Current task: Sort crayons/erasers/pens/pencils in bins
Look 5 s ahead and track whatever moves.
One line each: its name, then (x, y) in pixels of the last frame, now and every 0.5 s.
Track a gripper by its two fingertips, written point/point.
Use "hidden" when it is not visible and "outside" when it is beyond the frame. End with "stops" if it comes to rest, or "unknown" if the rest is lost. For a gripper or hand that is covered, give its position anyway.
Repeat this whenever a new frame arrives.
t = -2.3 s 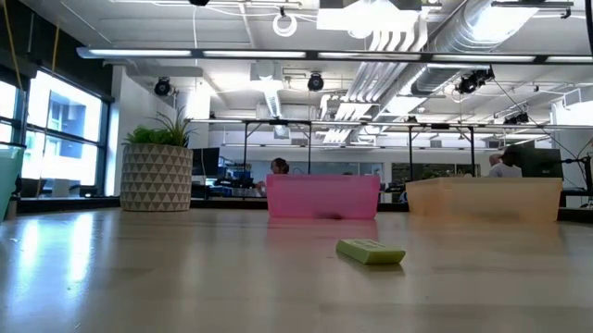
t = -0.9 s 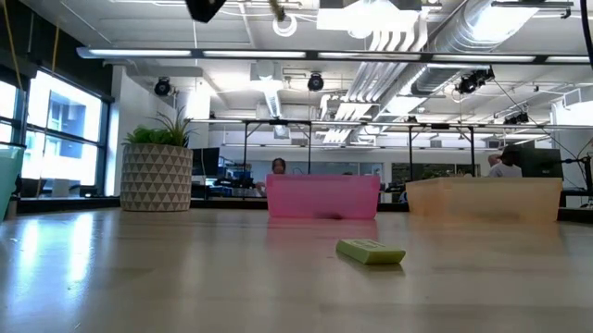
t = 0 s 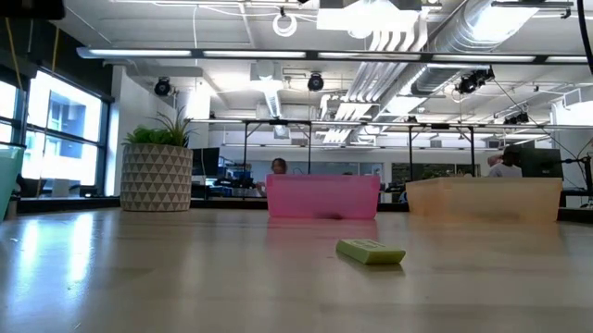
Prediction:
green eraser: (370, 252) (370, 252) (370, 252) (370, 252) (370, 252) (370, 252) (370, 252) (378, 252) (306, 199) (253, 106) (285, 122)
robot's left gripper: outside outside outside outside outside outside outside outside outside (83, 11)/outside (83, 12)/outside
robot's right gripper: outside/(301, 0) outside/(302, 4) outside/(308, 19) (284, 50)/(317, 72) (302, 102)/(353, 124) (321, 187)/(385, 197) (346, 261)/(400, 258) (370, 263)/(390, 262) (299, 197)/(313, 199) (252, 104)/(260, 107) (283, 119)/(289, 120)

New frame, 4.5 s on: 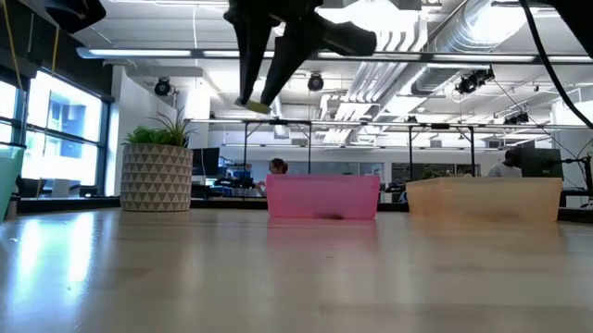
green eraser: (253, 106) (285, 122) (302, 141) hidden hidden hidden hidden hidden hidden hidden hidden
robot's left gripper: (83, 11)/outside (83, 12)/outside (114, 28)/(107, 11) (149, 26)/(145, 9) (176, 50)/(175, 35) (181, 47)/(179, 30) (165, 19)/(163, 10) (159, 9)/(159, 9) (143, 23)/(143, 23) (137, 49)/(137, 49) (142, 68)/(142, 68)
robot's right gripper: (252, 104)/(260, 107) (283, 119)/(289, 120) (303, 137)/(307, 137) (312, 165)/(316, 165) (315, 177)/(320, 177) (316, 178)/(327, 177) (306, 135)/(316, 136) (309, 86)/(319, 91) (311, 65)/(322, 71) (319, 30)/(329, 39) outside

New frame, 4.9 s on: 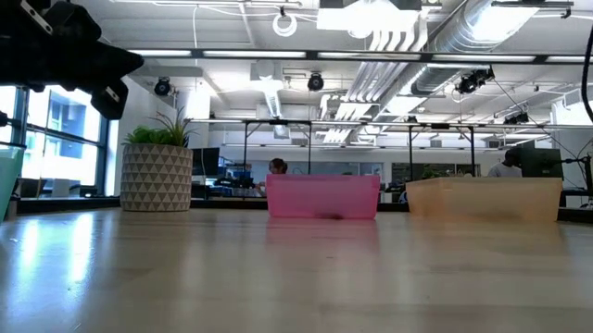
robot's right gripper: outside outside/(411, 4) (428, 25)/(427, 36) (442, 69)/(440, 81) (455, 87)/(452, 99) (459, 103)/(456, 116) stops

